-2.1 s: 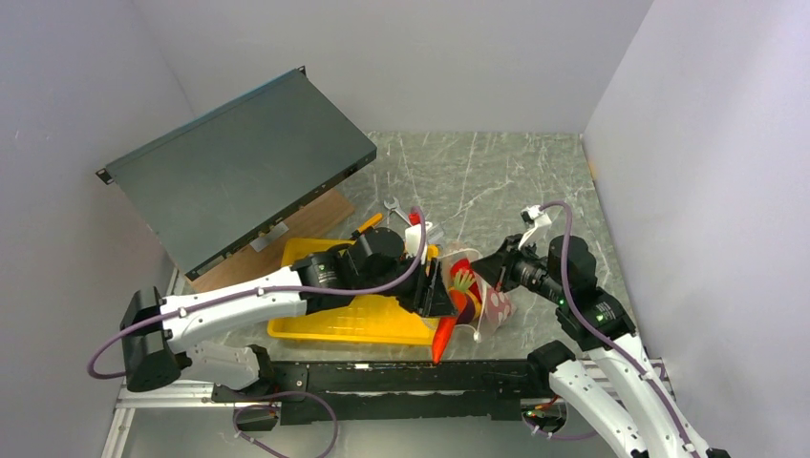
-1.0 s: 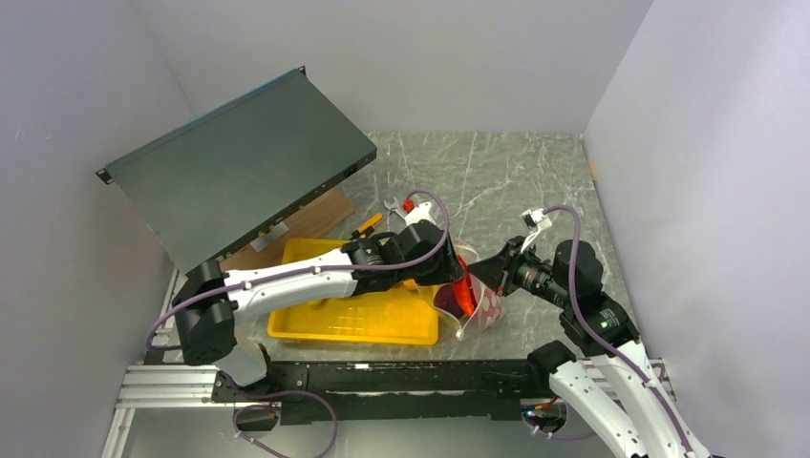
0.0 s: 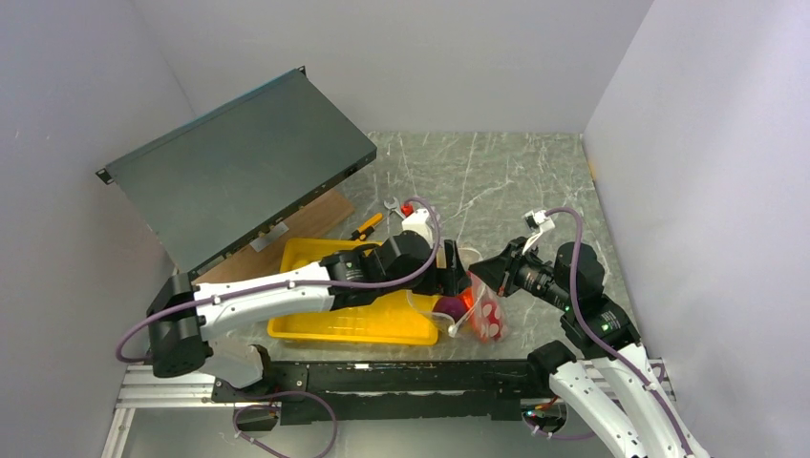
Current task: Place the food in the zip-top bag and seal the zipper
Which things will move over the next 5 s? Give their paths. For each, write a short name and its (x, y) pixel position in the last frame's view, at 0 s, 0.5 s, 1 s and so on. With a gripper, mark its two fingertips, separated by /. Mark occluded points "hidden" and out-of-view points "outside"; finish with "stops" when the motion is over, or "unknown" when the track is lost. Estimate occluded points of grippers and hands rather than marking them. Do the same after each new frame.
clear zip-top bag: (466, 297) (470, 292) stops
orange toy carrot: (475, 307) (471, 299) (481, 293) (488, 291) (488, 291) (487, 292) stops
yellow toy mango: hidden hidden hidden (302, 269) hidden hidden hidden hidden hidden (366, 269) (425, 272)
purple toy onion: (448, 307) (454, 304) (461, 299) (468, 296) (468, 296) (468, 297) (467, 297) (467, 298) stops
robot's left gripper: (437, 279)/(470, 282) (418, 275)/(447, 289) (351, 282)/(389, 289) (316, 300)/(355, 295) (290, 301)/(315, 291) (291, 293)/(317, 280) (295, 297)/(317, 283) (301, 297)/(321, 286) (312, 298)/(333, 292) (342, 278)/(361, 280) (413, 288)/(427, 292)
robot's right gripper: (471, 265)/(471, 265) (479, 262)/(479, 262) (499, 256)/(499, 256) (504, 254)/(504, 254) (502, 255)/(502, 255) (501, 255)/(501, 255) (501, 256)/(501, 256) (500, 256)/(500, 256) (498, 256)/(498, 256) (495, 254)/(495, 254) (486, 257)/(486, 257)

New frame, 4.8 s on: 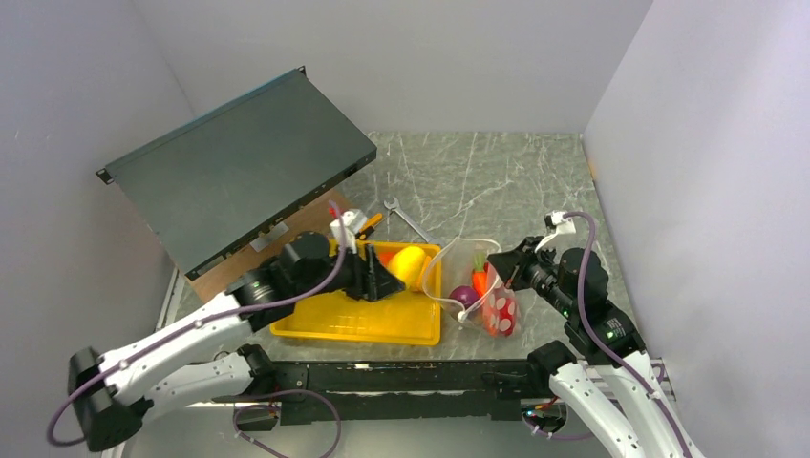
yellow toy mango: (404, 268) (460, 277) (462, 278) (469, 289) (475, 294) (480, 302) (484, 303) stops
robot's left gripper: (389, 281)/(403, 285) (448, 289)/(462, 293) (452, 291)/(469, 290) (458, 306)/(478, 306) (470, 303)/(488, 302) (456, 302)/(481, 302) (426, 288)/(449, 295) (373, 283)/(403, 284) (372, 293)/(401, 275) (380, 293)/(395, 268) (381, 286)/(390, 261)

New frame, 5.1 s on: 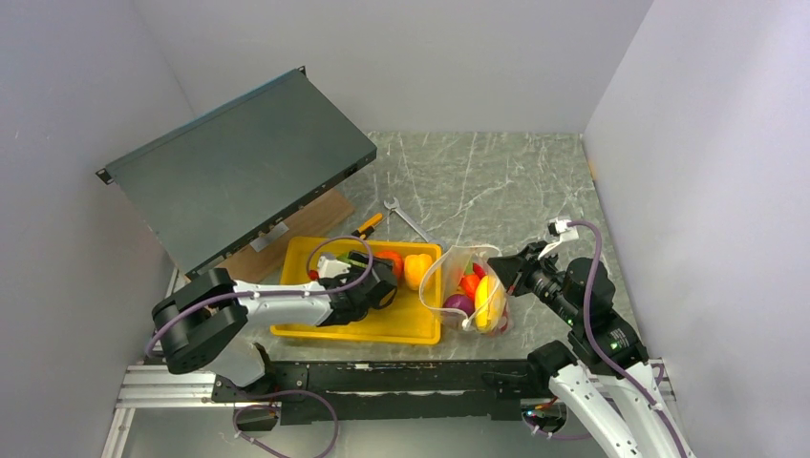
clear zip-top bag: (467, 288) (467, 288) (467, 288) (467, 288) (467, 288) (467, 288) (467, 288) (468, 289) (470, 285) (477, 274) (486, 263)
yellow toy mango: (489, 302) (489, 302) (489, 302) (489, 302) (489, 304) (489, 305) (489, 305) (489, 305) (489, 302) (492, 294) (502, 281)
orange toy pumpkin: (387, 267) (386, 263) (389, 263) (421, 263) (464, 275) (466, 277) (458, 292) (451, 296) (459, 292) (475, 282) (482, 273)
robot's left gripper: (380, 284)/(389, 260) (380, 276)/(386, 259) (380, 275)/(390, 260) (396, 271)/(413, 270) (448, 275)/(464, 282) (451, 273)/(470, 281) (440, 269)/(473, 282) (411, 267)/(434, 273) (432, 288)/(432, 288) (462, 240)/(462, 240) (464, 242)/(464, 242)
robot's right gripper: (490, 258)/(490, 258) (490, 258)/(490, 258) (490, 258)/(490, 258) (489, 258)/(490, 258) (489, 258)/(489, 258) (488, 259)/(488, 259) (488, 259)/(488, 259) (488, 259)/(488, 259) (488, 261)/(488, 261) (501, 245)/(501, 245) (493, 232)/(494, 232)

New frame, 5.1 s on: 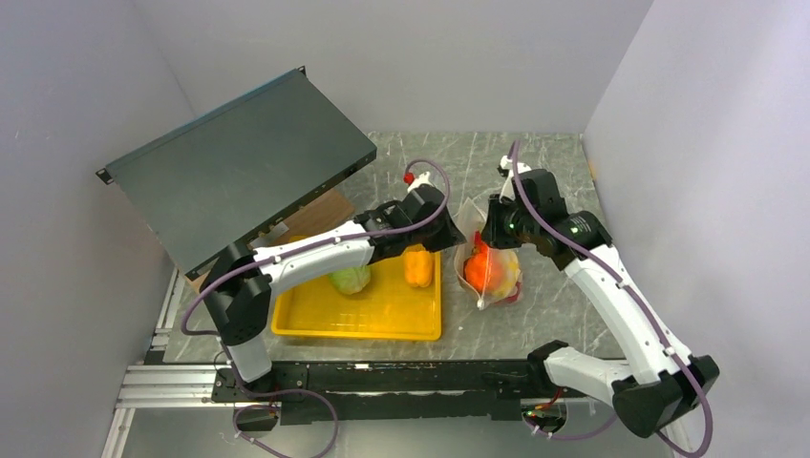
clear zip-top bag: (489, 259) (491, 256) (489, 255) (486, 258) (483, 259) (482, 252) (481, 241) (480, 238) (480, 235) (487, 253) (493, 264)
orange toy pumpkin: (483, 271) (482, 274) (484, 275) (482, 274) (481, 270) (485, 262) (487, 254) (487, 254) (487, 254) (493, 261) (494, 266)
robot's left gripper: (464, 239)/(464, 239) (469, 233)/(469, 233) (474, 230)/(474, 230) (475, 230)/(475, 230) (467, 232)/(476, 227) (448, 231)/(466, 239) (460, 269)/(478, 286) (487, 263)/(504, 279) (487, 273)/(497, 281) (498, 266)/(498, 266) (494, 253)/(494, 253)
robot's right gripper: (483, 236)/(487, 236) (465, 253)/(498, 248) (466, 259)/(505, 252) (473, 252)/(487, 250) (481, 250)/(481, 250) (495, 233)/(495, 233) (495, 238)/(495, 238) (494, 236)/(494, 236) (495, 235)/(495, 235) (502, 208)/(544, 218) (518, 211)/(562, 222)

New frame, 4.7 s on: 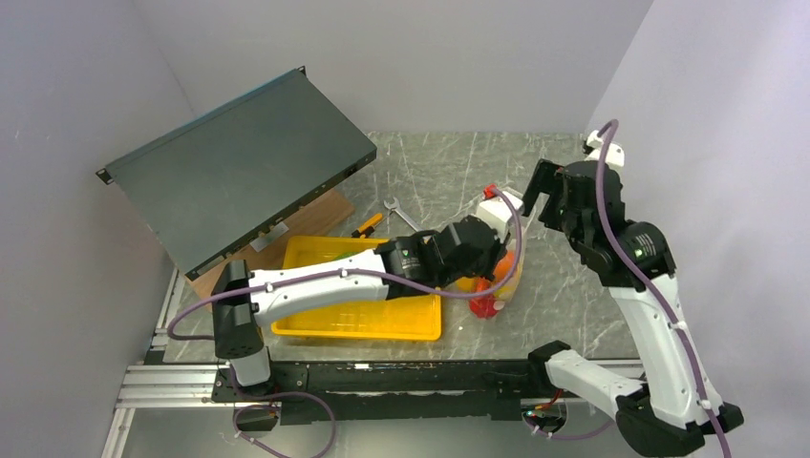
clear zip-top bag: (492, 266) (494, 263) (491, 278) (485, 278) (482, 271) (481, 271) (480, 270) (473, 267) (474, 264) (472, 235) (449, 199)
orange toy carrot: hidden (476, 290) (477, 302) (469, 297) hidden (481, 281) (482, 279) (477, 275) (476, 272) (475, 240) (448, 207)
yellow toy mango: (508, 280) (502, 277) (504, 286) (496, 290) (499, 290) (499, 290) (499, 288) (496, 287) (496, 284) (491, 249) (464, 209)
orange toy pumpkin: (497, 266) (492, 267) (489, 282) (476, 286) (481, 297) (479, 297) (479, 296) (477, 297) (477, 294) (475, 262) (459, 225)
purple toy onion: hidden hidden hidden hidden hidden hidden hidden (459, 269) (458, 268) (456, 233) (435, 201)
robot's left gripper: (503, 250)/(503, 250) (499, 253)/(499, 253) (487, 268)/(487, 268) (478, 275)/(478, 275) (476, 284)/(484, 293) (458, 293)/(471, 305) (464, 289)/(490, 306) (430, 257)/(455, 267) (419, 248)/(446, 254) (451, 203)/(451, 203) (426, 175)/(426, 175)
robot's right gripper: (527, 196)/(571, 209) (516, 213)/(560, 222) (512, 225)/(555, 232) (491, 249)/(529, 255) (501, 264)/(501, 264) (501, 264)/(501, 264) (501, 263)/(501, 263) (491, 260)/(491, 260) (485, 259)/(485, 259) (496, 227)/(496, 227) (474, 183)/(475, 183)

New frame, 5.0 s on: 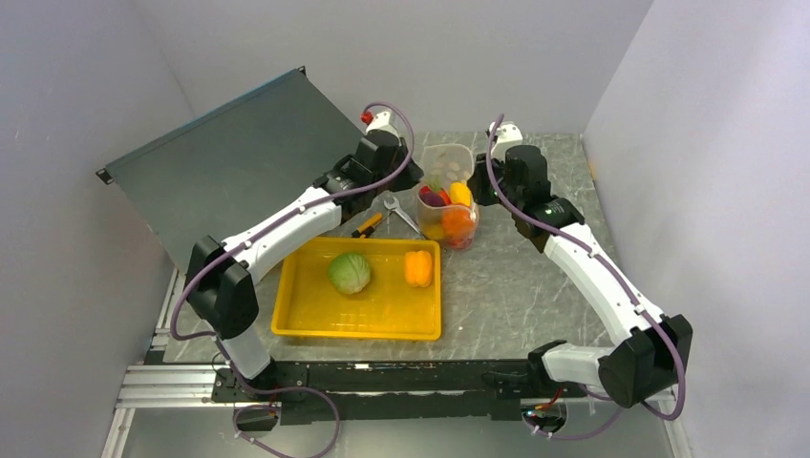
orange toy pumpkin: (457, 221) (461, 214) (461, 213) (462, 211) (461, 209) (464, 207) stops
robot's left gripper: (422, 173)/(422, 173) (415, 171)/(415, 171) (415, 170)/(415, 170) (419, 169)/(419, 169) (419, 171)/(422, 170) (427, 152)/(443, 166) (466, 163)/(473, 188) (463, 181)/(463, 181) (471, 181)/(471, 181) stops
robot's right gripper: (469, 182)/(475, 181) (462, 203)/(496, 194) (465, 212)/(487, 199) (467, 209)/(481, 200) (477, 202)/(478, 202) (484, 183)/(484, 183) (479, 188)/(479, 187) (476, 189)/(482, 182) (469, 202)/(489, 190) (468, 190)/(492, 184) (471, 184)/(472, 184)

